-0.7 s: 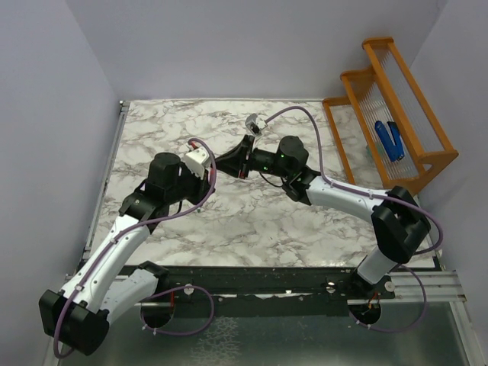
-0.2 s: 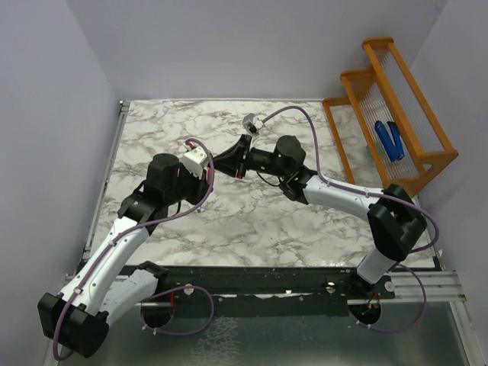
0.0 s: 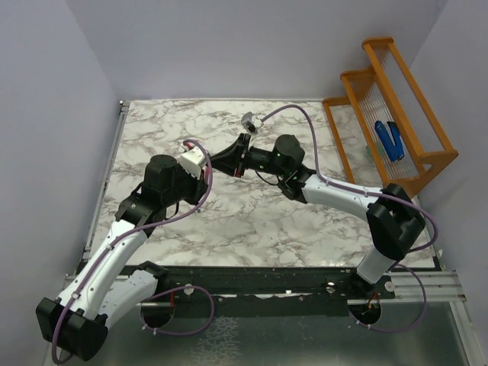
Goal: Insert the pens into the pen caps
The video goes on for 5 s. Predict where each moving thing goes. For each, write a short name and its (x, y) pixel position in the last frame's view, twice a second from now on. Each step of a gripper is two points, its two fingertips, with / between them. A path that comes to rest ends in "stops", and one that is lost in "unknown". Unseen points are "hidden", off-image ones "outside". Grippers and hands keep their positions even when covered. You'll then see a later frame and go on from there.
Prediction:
pink pen: (207, 174) (207, 174) (207, 175) (220, 175) (228, 182) hidden hidden hidden (226, 187) stops
robot's left gripper: (209, 183)/(209, 184) (204, 188)/(204, 188) (210, 183)/(211, 183) (219, 183)/(220, 183) (228, 193)/(229, 193) (226, 182)/(227, 182) (229, 189)/(229, 189) (227, 194)/(228, 194) (225, 192)/(229, 193) (215, 178)/(239, 183) (182, 138)/(212, 140)
robot's right gripper: (207, 168)/(208, 167) (205, 172)/(206, 171) (210, 160)/(211, 159) (218, 159)/(228, 151) (254, 136)/(268, 130) (279, 150)/(296, 146) (284, 159)/(301, 156) (282, 161)/(299, 158) (281, 163)/(298, 160) (272, 167)/(295, 161) (267, 158)/(289, 152)

